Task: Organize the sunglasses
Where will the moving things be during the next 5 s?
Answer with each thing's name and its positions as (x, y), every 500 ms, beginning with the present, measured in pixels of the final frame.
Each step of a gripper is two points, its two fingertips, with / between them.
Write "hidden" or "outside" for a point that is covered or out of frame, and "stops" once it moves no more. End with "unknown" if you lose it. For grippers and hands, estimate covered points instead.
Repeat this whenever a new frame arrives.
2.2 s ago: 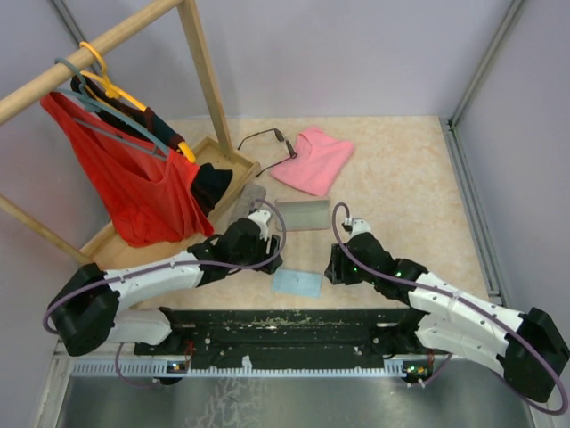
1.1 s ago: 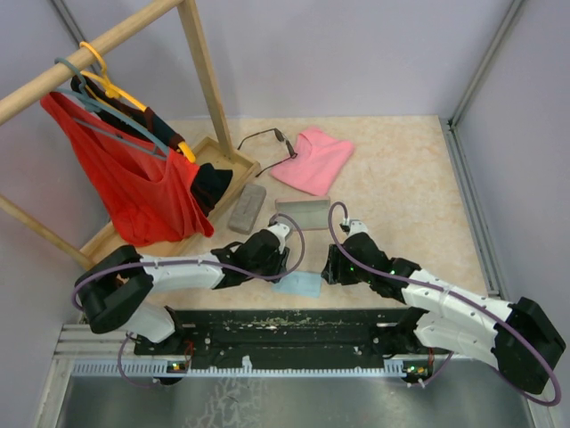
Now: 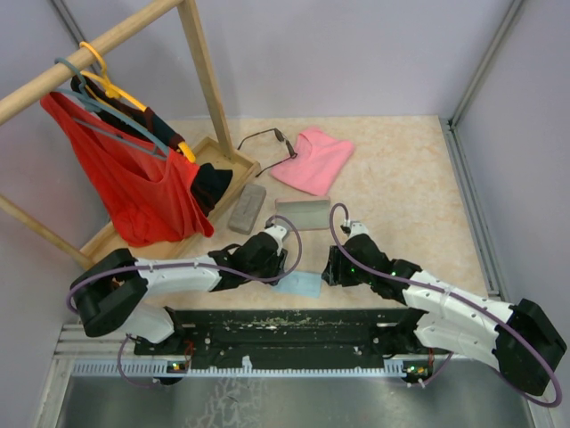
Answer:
light blue cleaning cloth: (297, 283) (297, 283) (297, 283) (297, 283) (297, 283) (297, 283) (297, 283) (299, 274) (303, 249) (304, 231) (305, 224)
robot's left gripper: (274, 270)/(284, 275) (278, 271)/(283, 273) (281, 272)/(281, 272) (279, 273)/(279, 273) (279, 274)/(279, 274) (279, 275)/(279, 275) (279, 275)/(279, 275) (282, 270)/(282, 270) (288, 240)/(288, 240) (287, 223)/(287, 223) (287, 215)/(287, 215)
robot's right gripper: (323, 275)/(336, 274) (323, 275)/(336, 274) (319, 275)/(335, 274) (312, 276)/(326, 276) (309, 274)/(320, 275) (313, 275)/(317, 276) (315, 276)/(316, 276) (319, 268)/(319, 268) (317, 235)/(317, 235) (321, 222)/(321, 222) (320, 215)/(320, 215)

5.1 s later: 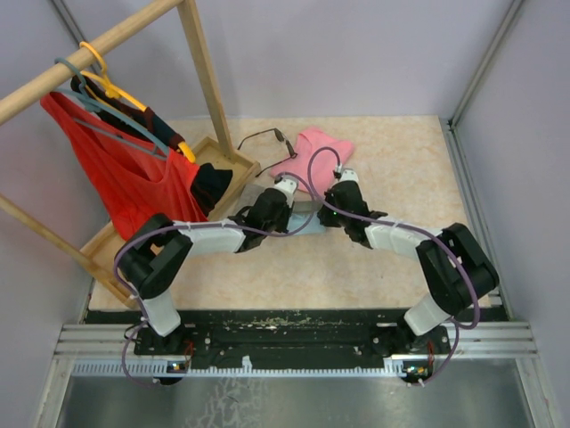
robot's left gripper: (287, 215)/(287, 215) (286, 212)/(286, 212) (287, 210)/(287, 210) (287, 212)/(287, 212) (284, 211)/(289, 213) (274, 209)/(287, 214) (266, 205)/(280, 209) (254, 192)/(271, 194) (232, 207)/(251, 210) (226, 218)/(245, 222) (225, 218)/(245, 222)
robot's right gripper: (319, 214)/(320, 214) (320, 214)/(320, 214) (319, 209)/(320, 209) (319, 210)/(320, 210) (318, 210)/(322, 210) (321, 211)/(328, 211) (325, 211)/(333, 211) (334, 206)/(345, 206) (304, 165)/(319, 170) (287, 152)/(298, 161) (283, 154)/(291, 163)

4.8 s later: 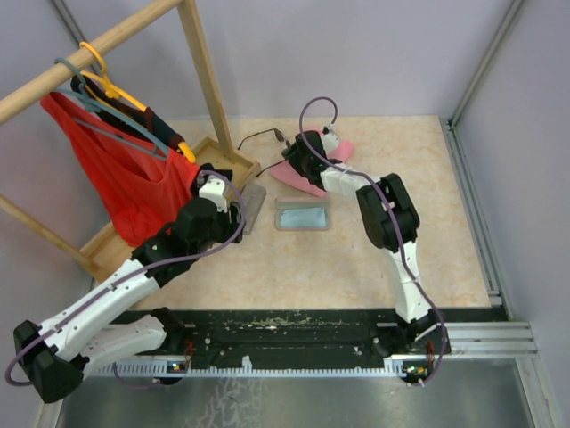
dark sunglasses: (276, 146) (275, 146) (273, 146) (270, 141) (289, 119) (329, 126) (342, 177) (333, 222) (334, 238) (339, 242) (346, 237)
robot's left gripper: (225, 217)/(244, 221) (224, 218)/(244, 222) (224, 218)/(244, 222) (224, 218)/(244, 222) (221, 218)/(241, 222) (218, 215)/(239, 218) (229, 203)/(250, 206) (266, 215)/(284, 220) (294, 217)/(311, 225) (284, 211)/(304, 217) (290, 227)/(312, 237)
robot's right gripper: (284, 153)/(292, 163) (280, 155)/(286, 162) (280, 156)/(283, 159) (280, 154)/(280, 155) (295, 135)/(295, 136) (352, 132)/(352, 133) (360, 206)/(361, 207) (355, 225)/(355, 225) (354, 228)/(355, 229) (359, 233)/(359, 233) (370, 232)/(371, 233)

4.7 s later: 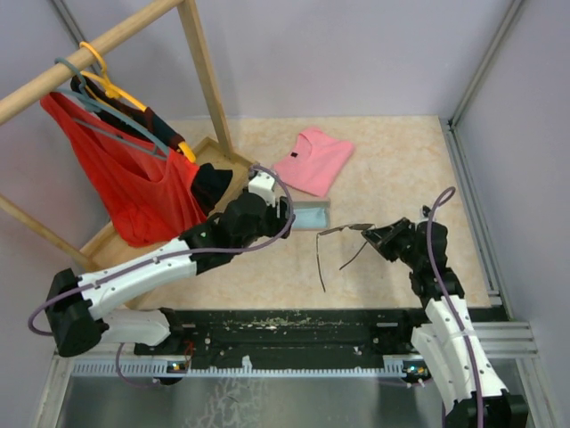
dark sunglasses: (342, 242) (349, 235) (348, 236) (347, 238) (346, 240) (334, 234) (322, 235) (318, 246) stops
robot's left gripper: (274, 210)/(295, 216) (302, 233)/(322, 244) (317, 238)/(327, 243) (325, 234)/(325, 235) (324, 232)/(324, 232) (313, 217)/(313, 217) (298, 215)/(298, 215) (298, 223)/(298, 223) (299, 227)/(299, 227) stops
robot's right gripper: (364, 232)/(365, 232) (371, 231)/(371, 232) (370, 232)/(371, 233) (369, 235)/(370, 236) (365, 237)/(370, 245) (372, 233)/(380, 239) (364, 226)/(374, 227) (329, 234)/(338, 231) (325, 234)/(332, 228) (325, 240)/(331, 235) (322, 242)/(329, 235)

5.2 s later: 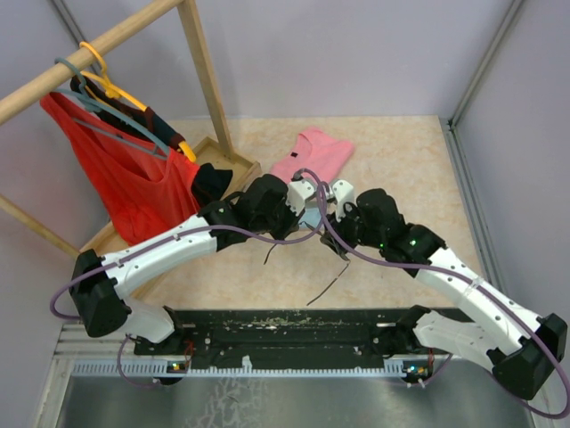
dark sunglasses: (318, 247) (319, 247) (319, 246) (318, 245) (317, 245) (324, 233) (327, 216) (325, 213) (324, 215) (322, 216) (328, 209)
robot's left gripper: (298, 228)/(298, 228) (298, 229)/(298, 229) (297, 228)/(297, 228) (296, 228)/(296, 228) (295, 221)/(303, 230) (260, 185)/(276, 193) (263, 188)/(278, 194) (274, 192)/(289, 199) (287, 199)/(302, 206) (299, 201)/(314, 209) (286, 191)/(304, 199)
robot's right gripper: (321, 238)/(327, 232) (322, 237)/(327, 232) (322, 237)/(326, 233) (323, 236)/(324, 235) (323, 236)/(323, 235) (335, 224)/(335, 224) (340, 207)/(341, 206) (334, 203)/(335, 203) (330, 201)/(331, 200) (323, 204)/(324, 204) (332, 200)/(332, 200)

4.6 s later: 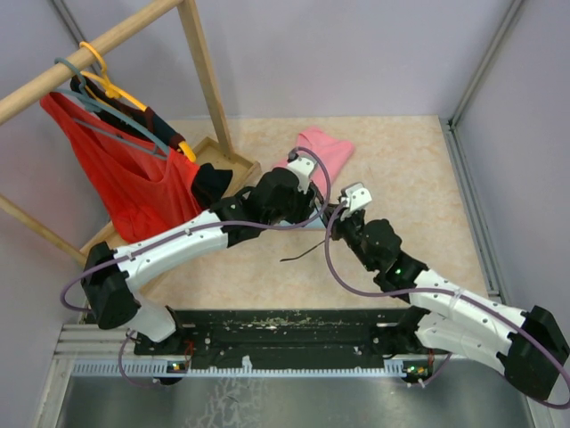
dark sunglasses: (322, 217) (331, 206) (340, 195) (350, 180) (355, 172) (348, 175) (337, 184) (327, 192) (328, 193) (337, 195) (342, 198)
robot's left gripper: (299, 201)/(314, 208) (280, 187)/(298, 196) (271, 190)/(290, 199) (280, 202)/(295, 214) (288, 205)/(303, 216) (292, 188)/(308, 197) (299, 178)/(315, 188) (302, 182)/(317, 192) (300, 184)/(315, 193) (291, 186)/(308, 196) (283, 188)/(301, 197)
robot's right gripper: (324, 204)/(324, 204) (336, 200)/(336, 200) (351, 190)/(351, 190) (368, 175)/(368, 176) (368, 167)/(369, 168) (360, 170)/(360, 170) (345, 182)/(346, 182) (329, 190)/(330, 190) (330, 191)/(330, 191) (351, 196)/(351, 196) (348, 196)/(349, 196)

